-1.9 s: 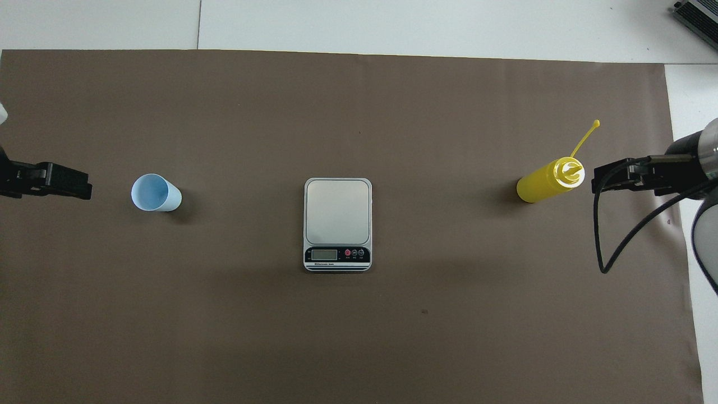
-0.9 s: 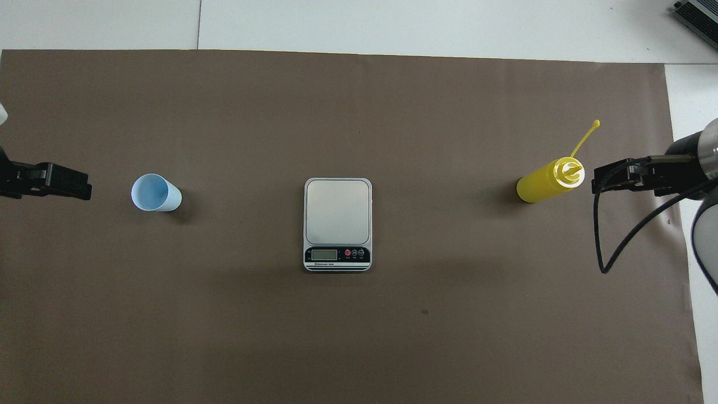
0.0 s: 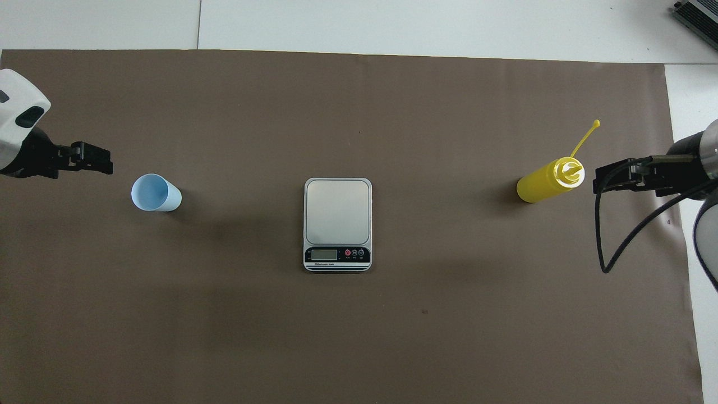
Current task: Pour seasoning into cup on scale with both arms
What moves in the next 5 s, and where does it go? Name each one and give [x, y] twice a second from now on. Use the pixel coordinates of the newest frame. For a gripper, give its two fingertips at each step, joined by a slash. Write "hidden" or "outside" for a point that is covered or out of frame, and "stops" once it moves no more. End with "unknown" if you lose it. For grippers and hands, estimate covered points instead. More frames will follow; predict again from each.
light blue cup: [156, 193] [156, 193] [156, 193] [157, 193] [155, 189] [156, 173] [206, 165] [284, 177] [326, 198] [338, 208] [338, 207]
robot's left gripper: [105, 166]/[52, 171] [127, 175]/[82, 180] [145, 185]/[103, 192] [155, 193]/[119, 201] [141, 194]/[138, 195] [129, 174]/[127, 174] [186, 163]/[184, 163] [274, 181]/[273, 182] [313, 203]/[312, 203] [323, 210]/[322, 210] [329, 207]/[317, 210]

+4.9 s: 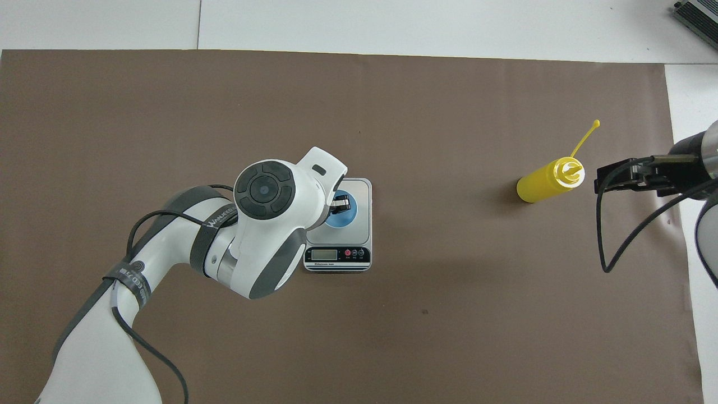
robot's left gripper: [326, 209]/[320, 210] [323, 194]/[286, 203] [245, 166]/[199, 177] [194, 171]/[146, 176] [121, 181]/[68, 182] [93, 176]/[34, 175] [83, 175]/[21, 174] [90, 168]/[30, 168] [97, 176]/[38, 175] [91, 175]/[32, 175] [90, 175]/[30, 175]
robot's right gripper: [659, 188]/[600, 186] [659, 188]/[600, 185] [682, 191]/[623, 184] [671, 202]/[624, 168] [648, 203]/[628, 155] [623, 212]/[611, 168] [597, 215]/[590, 173] [572, 209]/[568, 169] [564, 202]/[563, 161] [552, 203]/[551, 163] [545, 200]/[544, 165]

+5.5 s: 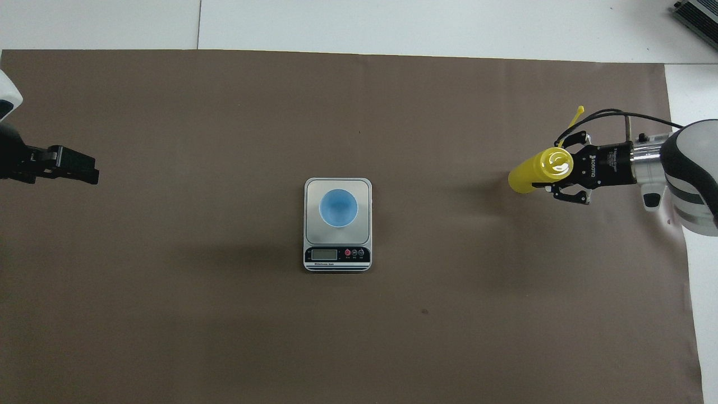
yellow squeeze bottle: [541, 169] [486, 151] [427, 152] [392, 158] [393, 151] [398, 143] [395, 140] [390, 138] stops
robot's right gripper: [533, 182]/[533, 160] [479, 164]/[481, 141] [427, 165]/[429, 142] [401, 168]/[399, 145] [397, 160]/[390, 138] [405, 153]/[393, 135] [397, 153]/[382, 137] [395, 149]/[379, 134] [392, 146]/[375, 131] stops

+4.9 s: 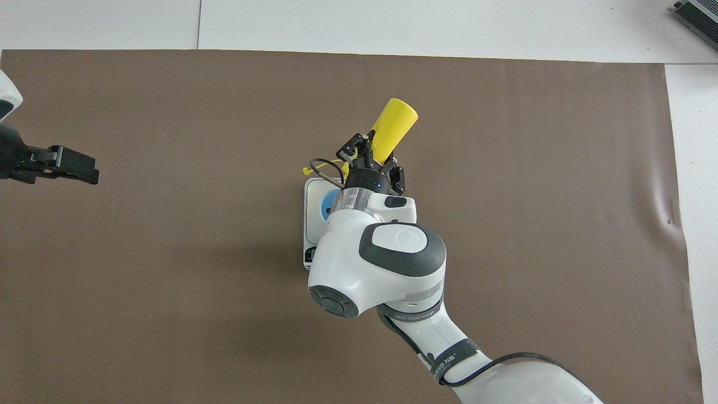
yellow squeeze bottle: [384, 135] [400, 136] [411, 139] [434, 137] [488, 131] [525, 153] [537, 172] [531, 181] stops
robot's right gripper: [388, 145]/[371, 132] [402, 145]/[390, 126] [418, 149]/[415, 126] [442, 148]/[445, 124] [487, 147]/[491, 125] [521, 166]/[525, 144] [527, 182]/[530, 160] [520, 193]/[524, 172] [521, 194]/[526, 175] [535, 206]/[544, 166] [559, 213]/[562, 170]

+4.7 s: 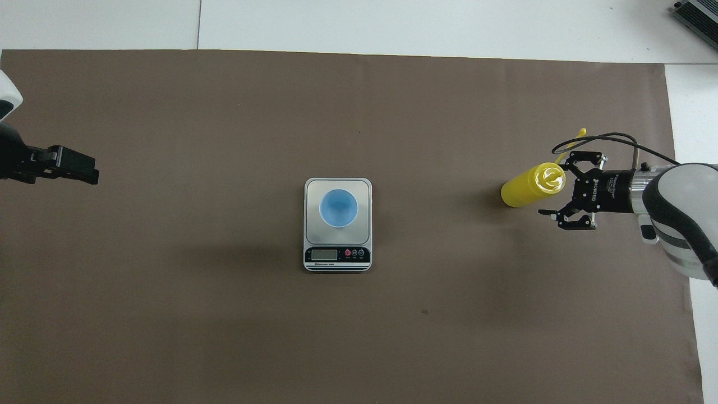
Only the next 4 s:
robot's right gripper: [541, 209]/[548, 168] [569, 211]/[570, 167] [593, 214]/[590, 167] [575, 230]/[543, 197] [561, 216]/[515, 200] [602, 181]/[547, 171] [630, 162]/[571, 154] [634, 185]/[574, 178] [625, 191]/[566, 185]

